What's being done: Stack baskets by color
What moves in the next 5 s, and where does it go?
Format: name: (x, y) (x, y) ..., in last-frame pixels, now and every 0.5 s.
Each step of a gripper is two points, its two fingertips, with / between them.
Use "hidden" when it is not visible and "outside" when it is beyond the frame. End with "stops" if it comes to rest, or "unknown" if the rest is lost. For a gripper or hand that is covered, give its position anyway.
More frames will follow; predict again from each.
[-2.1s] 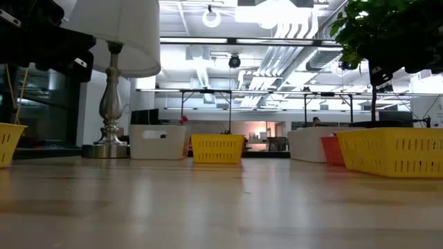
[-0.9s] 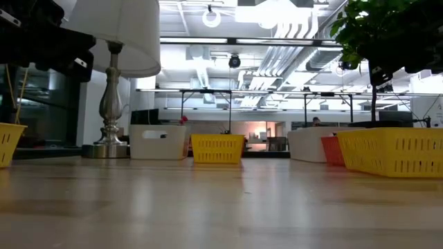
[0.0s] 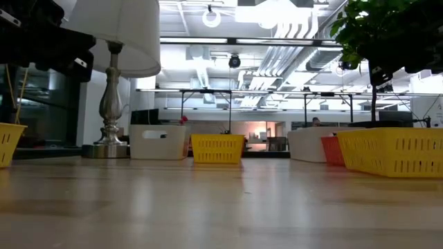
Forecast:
robot's right gripper: (358, 53)/(358, 53) (358, 53)/(358, 53) (358, 53)/(358, 53) (358, 53)/(358, 53) (358, 53)/(358, 53) (358, 53)/(358, 53) (360, 21)/(360, 21) outside (308, 36)/(320, 51) (324, 100)/(352, 104) (323, 132)/(353, 129)

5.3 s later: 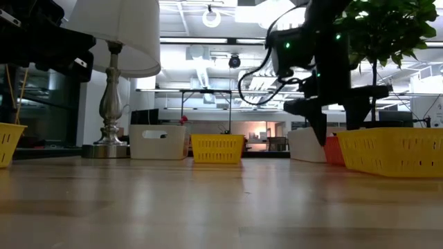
red slotted basket: (355, 151) (355, 150) (350, 114) (316, 102) (262, 111) (221, 121) (231, 134) (230, 141) (229, 146) stops
robot's left gripper: (93, 41)/(93, 41) (93, 41)/(93, 41) (93, 41)/(93, 41) (93, 41)/(93, 41) (93, 41)/(93, 41) (93, 41)/(93, 41) (93, 41)/(93, 41) (93, 41)/(93, 41) (93, 41)/(92, 41) (93, 41)/(92, 41) outside
robot's right gripper: (325, 146)/(350, 140) (338, 144)/(339, 143) (338, 97)/(338, 97) (251, 23)/(251, 23) (220, 77)/(220, 77) (218, 117)/(218, 117) (227, 121)/(227, 121) (224, 121)/(225, 118) (242, 110)/(244, 111) (250, 44)/(253, 59) (266, 7)/(265, 30)

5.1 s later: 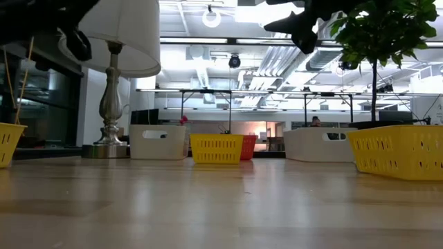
robot's left gripper: outside outside outside outside outside outside outside outside outside (188, 44)/(188, 44) (239, 74)/(239, 74)
robot's right gripper: (266, 7)/(265, 29) (272, 3)/(270, 22) (278, 14)/(276, 32) (280, 19)/(278, 35) (281, 21)/(279, 37) (282, 24)/(280, 40) (282, 27)/(280, 42) (282, 29)/(281, 43) (282, 28)/(280, 42) outside outside

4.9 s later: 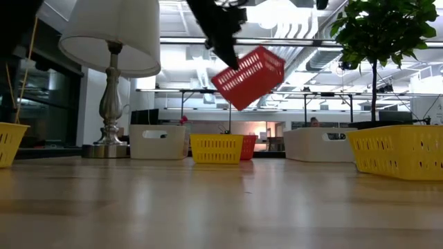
red slotted basket: (249, 77) (241, 98) (232, 112) (229, 128) (228, 133) (228, 133) (228, 133) (228, 133) (228, 133) (229, 136) (229, 139)
robot's left gripper: (236, 70)/(236, 70) (232, 91)/(232, 91) (229, 99)/(229, 99) (230, 99)/(230, 101) (239, 84)/(240, 88) (240, 81)/(241, 81) (250, 82)/(250, 82) (258, 82)/(258, 82) (252, 73)/(252, 73) (245, 98)/(245, 98) (239, 105)/(239, 105)

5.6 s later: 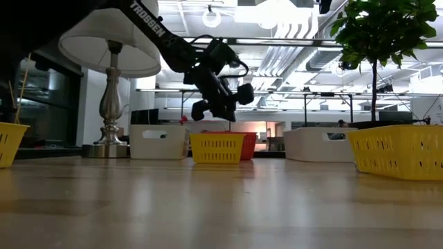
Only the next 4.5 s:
yellow slotted basket: (10, 145) (10, 145) (10, 145) (10, 145) (10, 145) (10, 145) (10, 145) (29, 139) (121, 106) (230, 67)
robot's left gripper: (235, 119)/(235, 119) (249, 43)/(249, 43) outside outside (104, 30)/(106, 15) (11, 69)/(30, 54) outside outside (173, 39)/(173, 39) (225, 60)/(225, 60)
robot's right gripper: outside outside outside/(276, 2) outside/(273, 4) outside/(273, 4) outside/(275, 15) outside/(276, 16) (275, 2)/(276, 18) outside outside

